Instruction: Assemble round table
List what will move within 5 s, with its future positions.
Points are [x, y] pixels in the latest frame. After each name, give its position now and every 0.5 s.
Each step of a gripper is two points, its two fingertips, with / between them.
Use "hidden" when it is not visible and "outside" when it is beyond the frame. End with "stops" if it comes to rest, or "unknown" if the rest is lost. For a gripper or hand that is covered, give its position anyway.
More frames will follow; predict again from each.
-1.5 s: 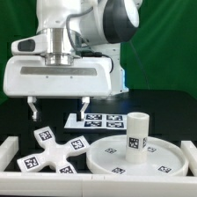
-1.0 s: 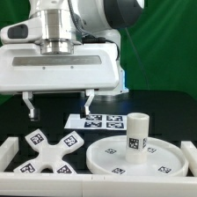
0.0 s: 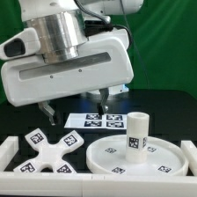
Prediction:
gripper: [59, 123]/[97, 116] [36, 129]/[73, 120] [35, 134]/[73, 126] [30, 144]/[67, 138] [20, 154]/[57, 150] [24, 154]/[62, 151] [25, 159]/[62, 157] [26, 157]/[62, 157] [12, 174]/[48, 174] [12, 174]/[48, 174] [15, 162]/[51, 162]

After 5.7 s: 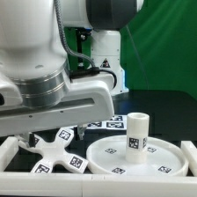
white cross-shaped table base: [53, 153] [53, 153] [53, 153] [53, 153] [53, 153] [53, 153] [53, 153] [54, 153] [73, 126] [89, 103] [103, 82]
gripper: [36, 144]/[74, 138] [35, 150]/[73, 141] [38, 154]/[74, 142] [35, 152]/[71, 142] [37, 154]/[72, 145] [36, 157]/[70, 148] [36, 162]/[69, 152] [41, 160]/[64, 153] [60, 129]/[84, 124] [68, 121]/[91, 115] [91, 85]/[116, 82]

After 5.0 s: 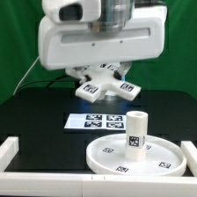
white cross-shaped table base: [103, 82] [116, 83] [128, 82] [141, 91] [140, 98] [138, 107] [138, 107] [139, 109] stops
gripper: [91, 85]/[116, 82] [93, 86]/[118, 84] [117, 84]/[142, 81] [128, 93]/[151, 89] [128, 102]/[151, 98] [126, 111]/[149, 108] [126, 111]/[148, 108] [128, 112]/[151, 111] [128, 112]/[149, 111] [130, 112]/[146, 112] [127, 104]/[150, 103]

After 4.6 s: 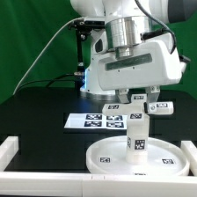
gripper: [130, 112]/[146, 112] [127, 100]/[151, 98] [124, 94]/[158, 89] [122, 97]/[156, 91] [124, 100]/[151, 93] [124, 106]/[153, 99] [125, 111]/[153, 104] [129, 108]/[148, 105] [136, 106]/[137, 106] [134, 105]/[136, 104] [125, 98]/[147, 92]

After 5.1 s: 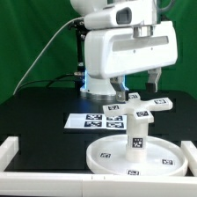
white cross-shaped table base: [138, 108] [137, 108] [137, 108] [133, 109] [128, 109] [127, 109] [120, 109] [118, 109] stops
white round tabletop: [137, 158] [137, 158] [137, 158] [133, 159] [127, 159] [125, 159] [120, 159] [118, 159] stops
white cylindrical table leg: [137, 137] [137, 137] [137, 138] [133, 138] [127, 139] [125, 139] [120, 138] [118, 138] stops
gripper: [126, 99]/[148, 93] [125, 106]/[147, 98] [123, 110]/[146, 103] [127, 108]/[140, 104] [135, 103]/[136, 103] [142, 105]/[142, 105] [134, 105]/[148, 104] [121, 99]/[154, 95] [100, 94]/[135, 91] [95, 96]/[129, 94] [102, 104]/[135, 104]

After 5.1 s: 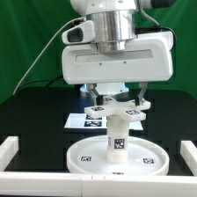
white cross-shaped table base: [118, 109] [117, 109] [118, 108] [126, 109] [131, 110] stops
white round tabletop: [118, 159] [117, 158] [117, 158] [125, 159] [129, 160] stops
white cylindrical table leg: [118, 138] [117, 138] [117, 138] [125, 139] [129, 139] stops
gripper: [102, 106]/[135, 105] [102, 111]/[134, 111] [108, 110]/[129, 111] [121, 111]/[135, 115] [129, 111]/[132, 116] [125, 102]/[135, 106] [122, 100]/[150, 99] [118, 98]/[150, 95] [116, 102]/[150, 97] [113, 105]/[147, 102] [113, 107]/[147, 104]

